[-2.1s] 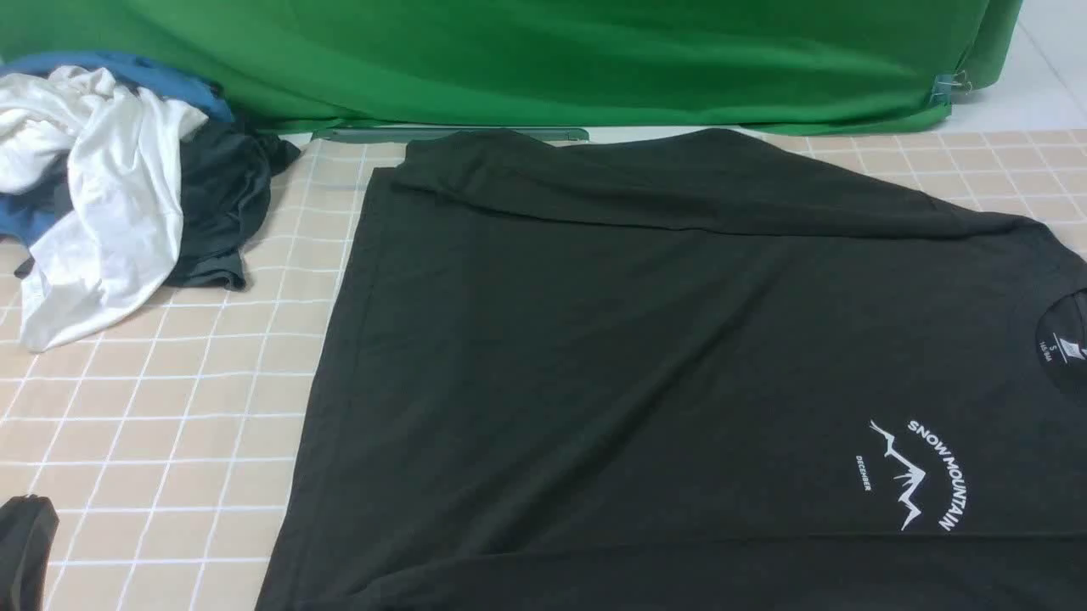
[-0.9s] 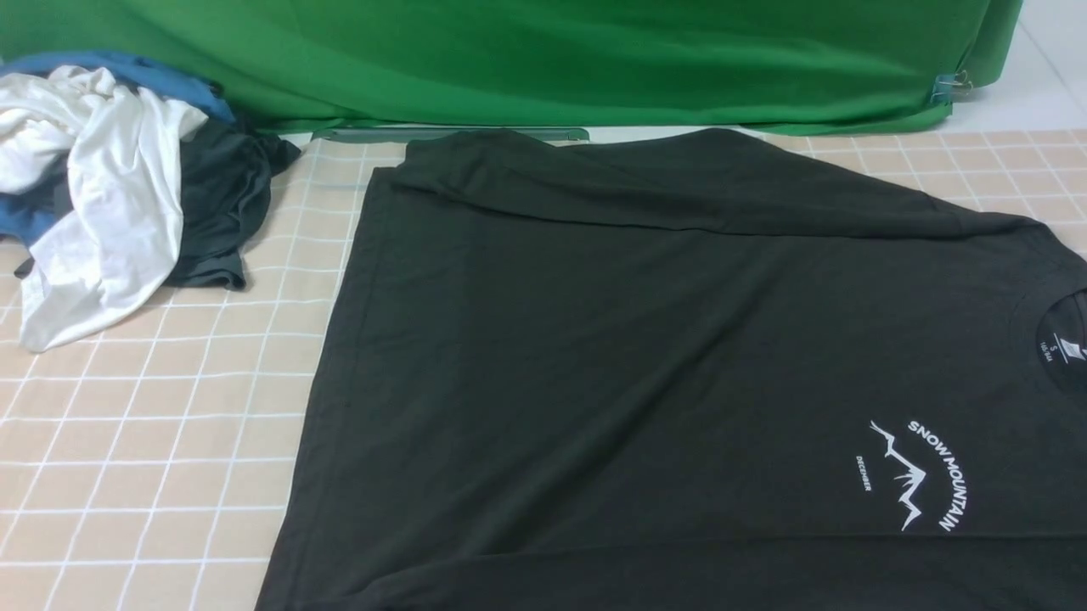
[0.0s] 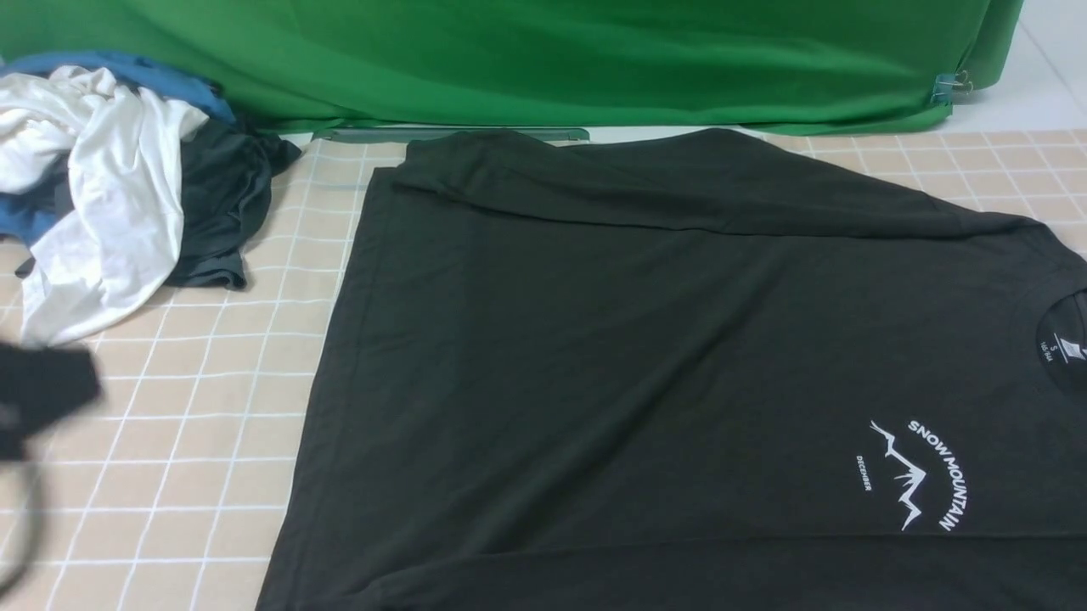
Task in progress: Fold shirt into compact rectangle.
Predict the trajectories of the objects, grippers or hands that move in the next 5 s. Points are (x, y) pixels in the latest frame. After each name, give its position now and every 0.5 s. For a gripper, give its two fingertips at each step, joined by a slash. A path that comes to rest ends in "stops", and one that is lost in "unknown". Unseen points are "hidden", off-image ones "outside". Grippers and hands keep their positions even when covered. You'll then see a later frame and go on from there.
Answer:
dark gray long-sleeve shirt: (679, 390) (679, 390) (679, 390) (679, 390) (679, 390) (679, 390) (677, 387) (669, 377) (659, 365) stops
robot's left gripper: (63, 370)/(68, 369) outside (177, 552)/(180, 552) (297, 593)/(317, 598) (295, 606)/outside outside (323, 450)/(328, 452) (319, 234)/(324, 237) (332, 229)/(336, 231) (350, 198)/(380, 207) (701, 478)/(710, 484)
robot's right gripper: outside outside (863, 478)/(867, 474) (824, 474)/(829, 471) (824, 474)/(830, 470) (823, 473)/(829, 469) (831, 447)/(837, 442) (951, 391)/(959, 388) (984, 417)/(994, 414) outside outside

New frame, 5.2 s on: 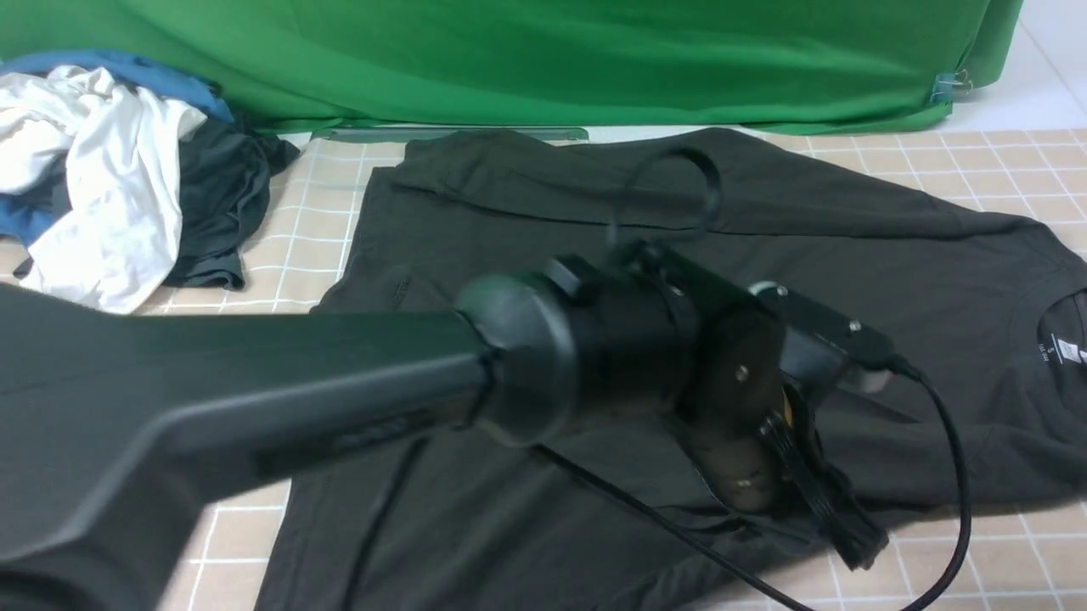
robot's left gripper: (779, 505)/(814, 533) (765, 499)/(830, 532) (747, 503)/(796, 517) (780, 498)/(785, 499) (787, 529)/(792, 532) (792, 519)/(797, 521) (799, 545)/(804, 547) (829, 587)/(835, 590) (765, 468)/(807, 490) (436, 126)/(438, 126) (394, 179)/(417, 177)
robot's right gripper: outside outside outside outside (1017, 381)/(1081, 387) (981, 448)/(1032, 449) (1024, 427)/(1029, 427) (1060, 419)/(1066, 418) (1071, 413)/outside outside (986, 432)/(990, 430)

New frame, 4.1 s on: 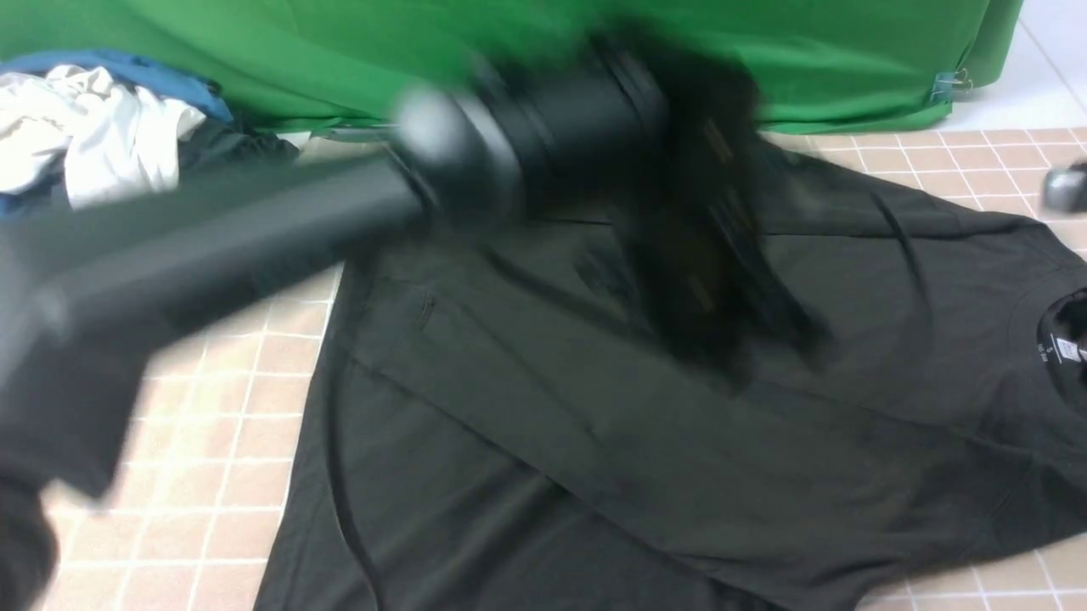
robot's left gripper: (700, 349)/(726, 360) (406, 131)/(408, 131) (394, 179)/(427, 175) (399, 167)/(437, 164) (422, 147)/(427, 147) (380, 88)/(384, 89) (349, 224)/(354, 224) (339, 288)/(372, 288) (411, 309)/(416, 309) (406, 334)/(409, 334) (447, 449)/(450, 450)
robot's right gripper: outside (1067, 401)/(1072, 399) (982, 433)/(986, 431) (979, 422)/(984, 420) (979, 420)/(984, 418) (978, 416)/(983, 414) (976, 406)/(982, 404) (980, 352)/(987, 349) (1085, 379)/outside outside (995, 481)/(1067, 489)

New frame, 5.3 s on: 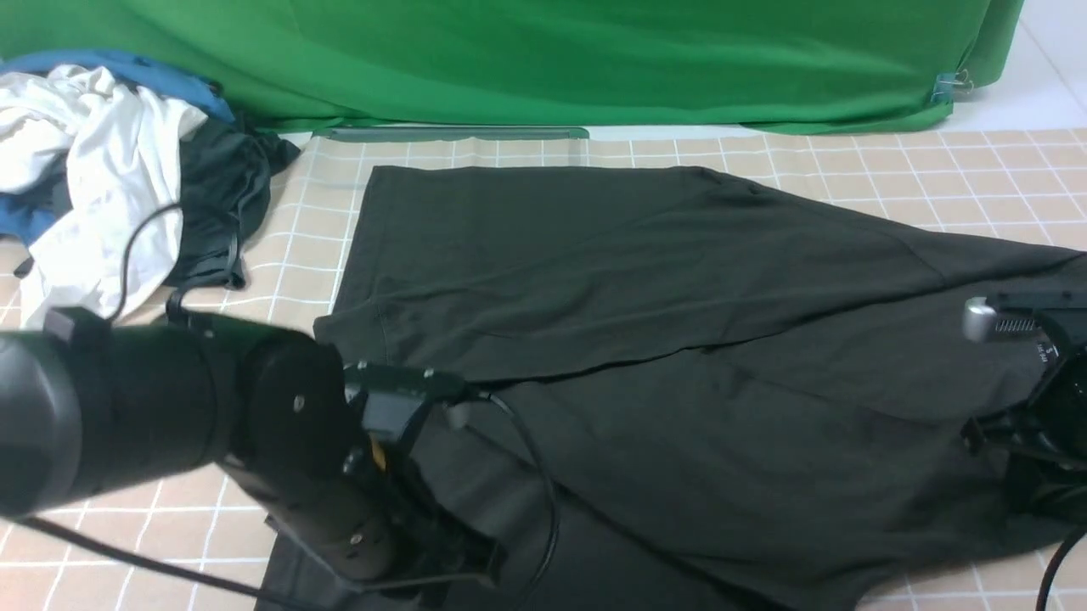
dark gray long-sleeve shirt: (666, 392) (667, 394) (669, 396) (669, 397) (669, 397) (666, 400) (649, 414) (622, 434) (622, 440) (623, 438) (628, 429)
robot's left gripper: (438, 589)/(440, 590) (430, 595)/(433, 596) (421, 565)/(423, 566) outside outside outside outside outside outside (219, 597)/(226, 598) (161, 454)/(168, 452)
robot's right gripper: (1014, 502)/(1029, 501) outside outside outside outside outside outside outside outside (1056, 587)/(1062, 586) (1021, 576)/(1047, 571)

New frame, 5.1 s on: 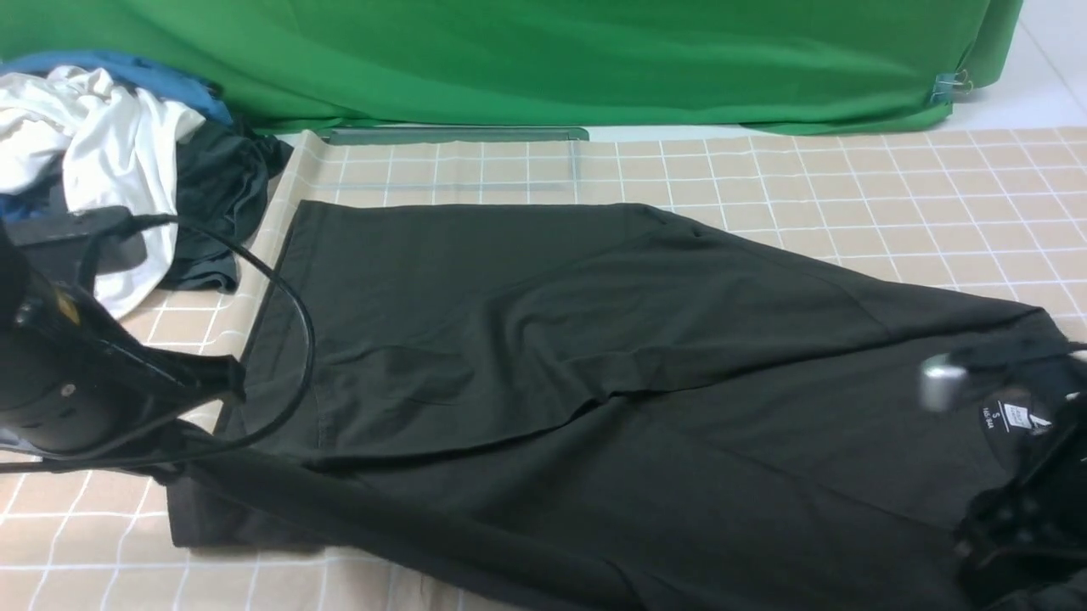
dark gray long-sleeve shirt: (628, 429) (628, 429) (628, 429) (625, 375) (622, 321) (622, 311) stops
robot's left gripper: (161, 456)/(168, 456) (182, 460)/(189, 460) (198, 448)/(205, 447) (250, 255)/(256, 254) (281, 177)/(286, 176) (296, 190)/(304, 188) (292, 210)/(309, 209) (342, 273)/(345, 273) (380, 277)/(382, 277) (421, 357)/(423, 357) (408, 370)/(411, 371)
robot's right gripper: (980, 594)/(1028, 580) outside outside (835, 364)/(841, 356) (808, 253)/(815, 247) (774, 220)/(798, 206) (706, 290)/(709, 288) (690, 203)/(694, 201) (804, 213)/(808, 211) (987, 307)/(1011, 305) (978, 338)/(1021, 338)

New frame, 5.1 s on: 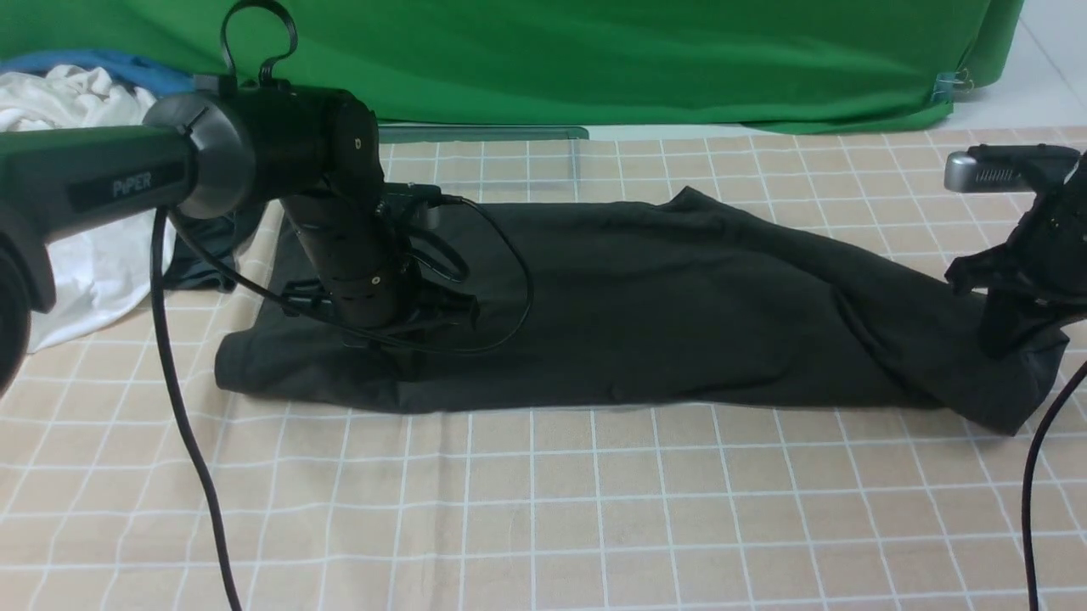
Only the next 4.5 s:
dark gray long-sleeve shirt: (622, 309) (634, 307) (634, 310) (634, 311) (634, 311) (637, 301) (640, 290) (584, 289) (524, 294) (519, 300)
robot's left gripper: (408, 370)/(411, 371) (407, 373)/(410, 373) (399, 363)/(401, 364) (358, 314)/(360, 314) (281, 430)/(284, 430) (269, 429)/(272, 429) (265, 430)/(268, 430) (160, 418)/(164, 418) (55, 377)/(60, 377) (58, 365)/(62, 365)
robot's right gripper: (988, 346)/(1001, 345) (1022, 262)/(1028, 261) (1007, 266)/(1067, 261) (1081, 313)/outside (996, 342)/(1085, 352) (1055, 345)/(1068, 346) (1077, 181)/outside (654, 73)/(666, 72) (409, 189)/(421, 188) (340, 265)/(390, 261)

